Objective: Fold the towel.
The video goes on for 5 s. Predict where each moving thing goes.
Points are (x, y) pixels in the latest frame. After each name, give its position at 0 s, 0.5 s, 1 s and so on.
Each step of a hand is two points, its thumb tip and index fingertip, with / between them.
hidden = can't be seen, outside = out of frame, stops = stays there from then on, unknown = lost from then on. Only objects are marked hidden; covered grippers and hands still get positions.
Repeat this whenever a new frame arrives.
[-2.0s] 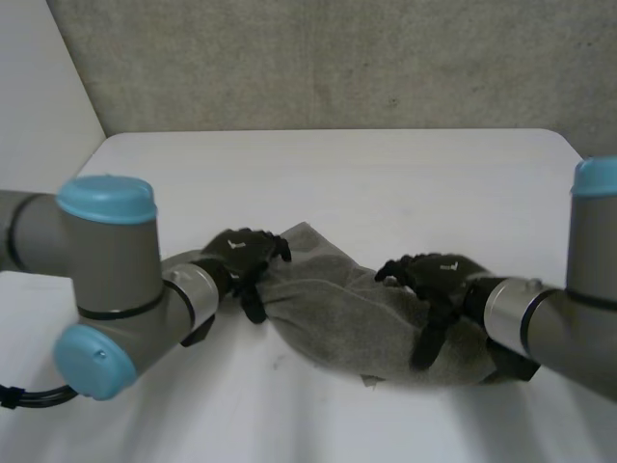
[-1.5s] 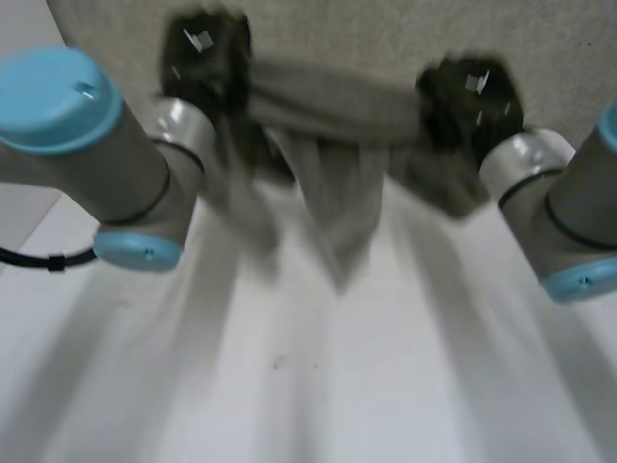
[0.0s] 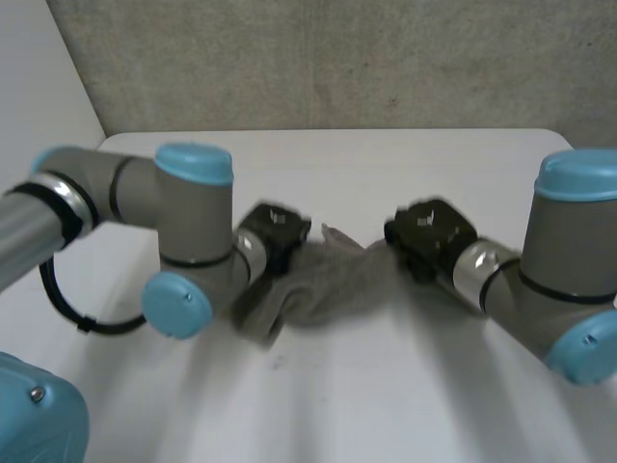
gray towel: (337, 282) (326, 234) (327, 315) (338, 320) (331, 297) (313, 262) (291, 260) (270, 258) (271, 277) (269, 266) (266, 254)
left robot hand: (280, 272)/(304, 243) (252, 240)/(268, 202) (244, 319)/(268, 265) (254, 309)/(283, 250) (266, 275)/(293, 235) (256, 195)/(274, 166) (239, 191)/(257, 165) (223, 187)/(240, 164) (195, 256)/(212, 214) (194, 238)/(213, 201) (194, 220)/(214, 188)
right robot hand: (419, 279)/(390, 242) (417, 258)/(385, 222) (435, 333)/(396, 284) (462, 336)/(423, 275) (465, 305)/(434, 269) (455, 245)/(433, 225) (425, 273)/(399, 227) (394, 302)/(365, 229) (359, 340)/(332, 276) (346, 299)/(323, 247) (334, 258)/(315, 218)

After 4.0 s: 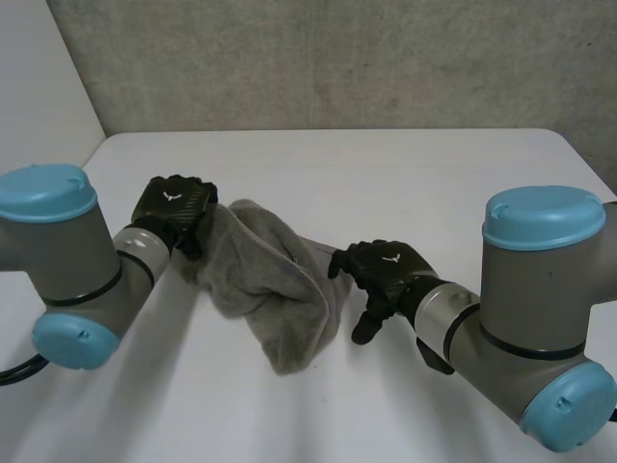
gray towel: (271, 277) (269, 266) (266, 254) (264, 243) (299, 253) (317, 227) (316, 243) (311, 265) (316, 243) (328, 188) (340, 133)
left robot hand: (195, 256)/(212, 214) (194, 238)/(213, 201) (194, 220)/(214, 188) (194, 203)/(215, 175) (236, 207)/(258, 169) (254, 146)/(277, 106) (241, 187)/(272, 147) (222, 250)/(257, 209) (209, 213)/(240, 175) (188, 126)/(213, 95) (168, 39)/(185, 16)
right robot hand: (359, 340)/(332, 276) (346, 299)/(323, 247) (334, 258)/(315, 218) (321, 217)/(307, 189) (423, 193)/(397, 170) (423, 167)/(402, 139) (413, 233)/(388, 193) (425, 284)/(400, 235) (450, 229)/(434, 198) (484, 137)/(470, 108) (519, 45)/(506, 18)

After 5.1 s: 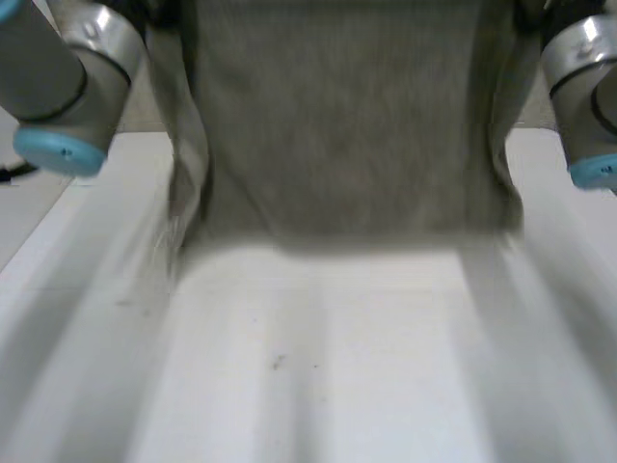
gray towel: (342, 123) (321, 199) (309, 245) (309, 246) (309, 247) (309, 247) (309, 248) (316, 260) (322, 272) (320, 258) (319, 253)
left robot hand: (164, 21)/(179, 0) (180, 206)/(201, 156) (180, 312)/(203, 245) (166, 297)/(185, 240) (156, 288)/(176, 245) (138, 289)/(158, 251) (120, 290)/(140, 257) (103, 317)/(129, 280) (105, 302)/(135, 263) (138, 248)/(159, 210) (155, 249)/(180, 185)
right robot hand: (525, 27)/(513, 0) (497, 198)/(477, 169) (481, 302)/(456, 272) (483, 305)/(457, 275) (484, 307)/(459, 278) (493, 305)/(468, 277) (501, 304)/(477, 277) (535, 313)/(504, 286) (539, 280)/(505, 253) (495, 226)/(471, 199) (483, 219)/(455, 165)

